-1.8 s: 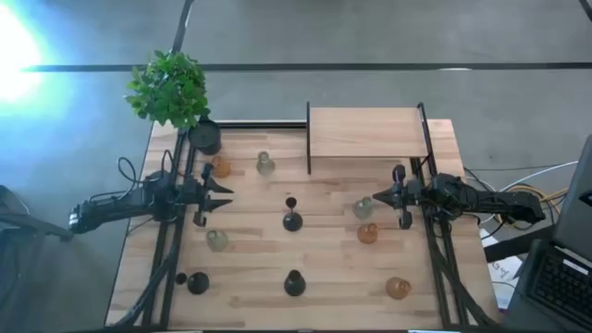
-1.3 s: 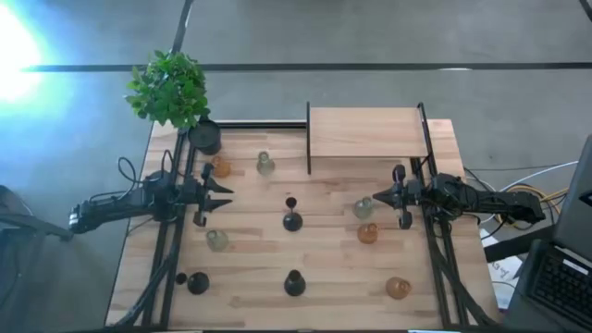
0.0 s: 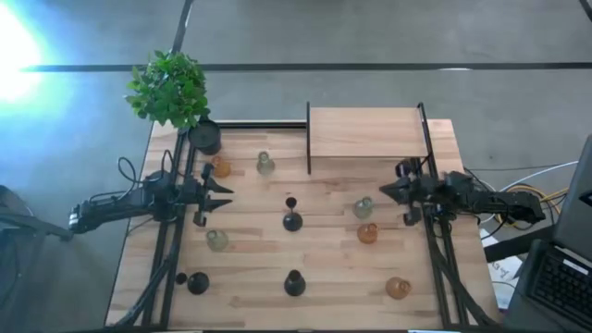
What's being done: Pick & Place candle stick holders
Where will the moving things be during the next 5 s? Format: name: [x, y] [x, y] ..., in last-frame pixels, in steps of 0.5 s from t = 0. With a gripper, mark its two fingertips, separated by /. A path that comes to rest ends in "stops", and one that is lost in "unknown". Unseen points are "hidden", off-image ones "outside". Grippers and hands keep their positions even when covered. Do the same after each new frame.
pale green glass candle holder: [364, 208] [364, 208] [364, 208] [364, 208] [364, 208] [364, 208] [364, 208] [364, 208] [363, 208] [360, 203] [356, 194]
robot's right gripper: [381, 188]/[381, 188] [504, 151]/[504, 151] [391, 149]/[391, 149] [382, 176]/[383, 174] [373, 192]/[379, 186] [371, 198]/[376, 194] [368, 202]/[374, 197] [368, 202]/[369, 200] [369, 200]/[369, 199] [367, 198]/[368, 198] [362, 189]/[362, 189]

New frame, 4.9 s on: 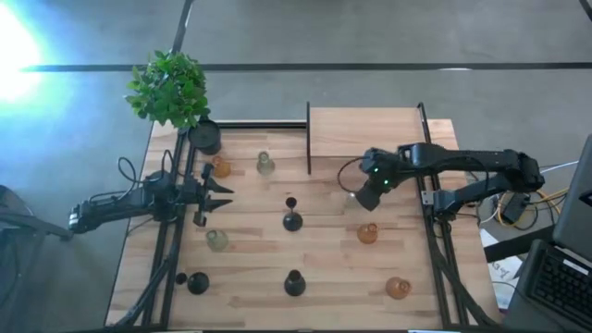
pale green glass candle holder: [357, 198] [359, 174] [385, 140] [393, 124] [404, 112] stops
robot's right gripper: [363, 193]/[363, 193] [370, 168]/[370, 167] [391, 138]/[391, 137] [398, 123]/[399, 122] [408, 106]/[408, 106] [411, 106]/[411, 106] [412, 108]/[413, 108] [414, 105]/[415, 105] [413, 105]/[416, 105] [411, 104]/[417, 104] [412, 100]/[419, 101]

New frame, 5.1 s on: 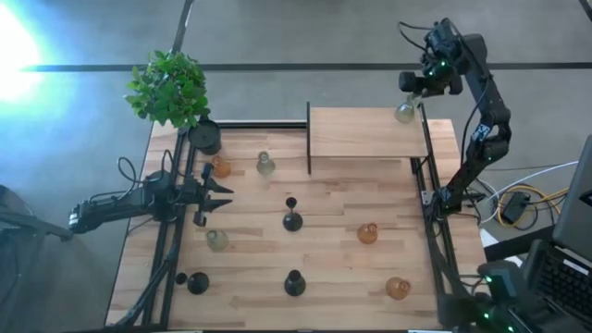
amber glass candle holder: [368, 233] [368, 233] [368, 233] [368, 233] [368, 233] [368, 233] [368, 233] [368, 224] [369, 200] [370, 177] [378, 159]
robot's right gripper: [413, 97]/[420, 97] [404, 86]/[408, 84] [387, 143]/[389, 140] [388, 197]/[388, 194] [389, 207]/[390, 203] [373, 223]/[374, 216] [377, 230]/[377, 224] [371, 231]/[372, 226] [369, 226]/[369, 225] [376, 169]/[377, 169] [389, 136]/[390, 136]

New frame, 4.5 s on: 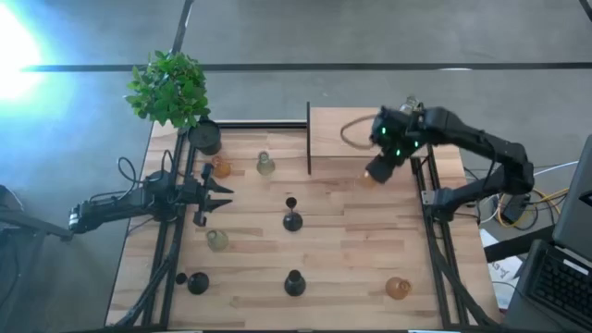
amber glass candle holder: [370, 177] [378, 159] [385, 141] [393, 123] stops
robot's right gripper: [376, 169]/[377, 169] [389, 136]/[390, 136] [397, 123]/[398, 123] [398, 118]/[399, 118] [399, 116]/[401, 116] [399, 116]/[402, 116] [397, 115]/[403, 115] [400, 108]/[405, 108] [401, 133]/[404, 131] [388, 190]/[389, 187] [366, 201]/[366, 198]

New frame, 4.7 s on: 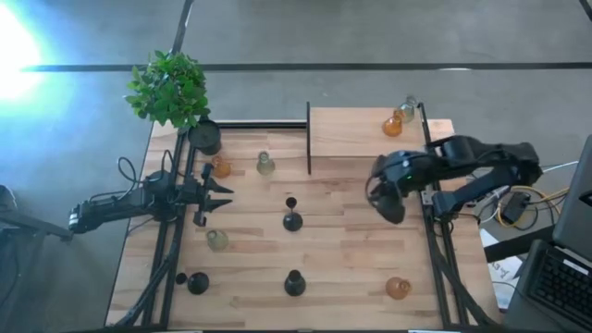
robot's left gripper: [235, 194]/[234, 202] [235, 194]/[234, 202] [214, 165]/[213, 173] [231, 173]/[230, 179] [249, 182]/[249, 189] [257, 170]/[259, 177] [261, 163]/[264, 169] [263, 160]/[266, 167] [262, 158]/[265, 164] stops
robot's right gripper: [370, 200]/[371, 196] [366, 191]/[367, 189] [370, 179]/[371, 177] [371, 174]/[372, 172] [381, 173]/[383, 171] [382, 170]/[383, 168] [382, 167]/[383, 165] stops

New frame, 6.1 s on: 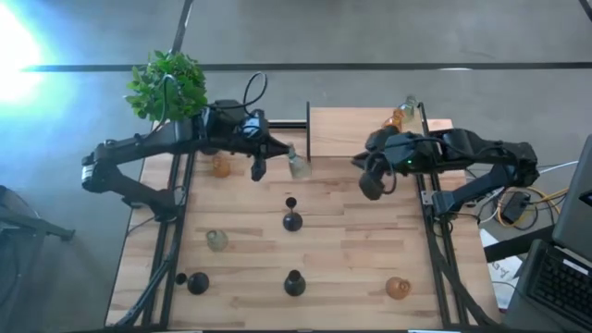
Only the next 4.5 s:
pale green glass candle holder: [298, 163] [316, 171] [327, 168] [343, 160] [362, 152] [381, 143] [400, 151] [407, 152] stops
robot's left gripper: [290, 149]/[290, 150] [312, 159]/[312, 161] [321, 153]/[321, 154] [322, 156]/[322, 157] [322, 152]/[321, 156] [301, 134]/[304, 144] [281, 118]/[285, 127] [273, 118]/[279, 127] stops
robot's right gripper: [353, 162]/[354, 159] [330, 167]/[333, 160] [324, 167]/[329, 157] [319, 165]/[322, 158] [323, 162]/[326, 156] [370, 140]/[376, 136] [396, 143]/[403, 141] [402, 144]/[409, 143] [407, 143]/[414, 142] [408, 142]/[415, 142]

